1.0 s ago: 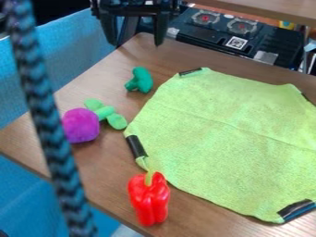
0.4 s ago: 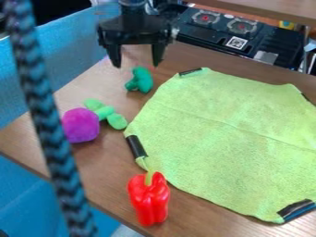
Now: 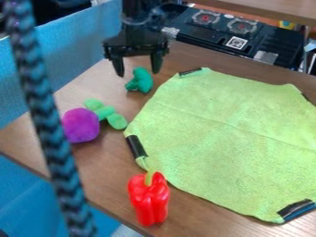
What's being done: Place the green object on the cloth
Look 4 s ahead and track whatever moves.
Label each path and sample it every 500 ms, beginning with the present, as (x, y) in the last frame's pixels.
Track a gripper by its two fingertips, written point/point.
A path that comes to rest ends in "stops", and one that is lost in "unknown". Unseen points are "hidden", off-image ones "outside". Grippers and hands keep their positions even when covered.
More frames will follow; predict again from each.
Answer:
green toy broccoli: (140, 80) (140, 80) (140, 80) (137, 79) (150, 81) (186, 90) (221, 98) (234, 133) (241, 153)
black robot gripper: (121, 77)/(156, 74) (124, 78)/(156, 75) (127, 80)/(157, 76) (127, 81)/(152, 78) (141, 85)/(165, 82) (175, 94)/(203, 92) (209, 102)/(240, 101) (220, 136)/(255, 138) (227, 156)/(263, 160)

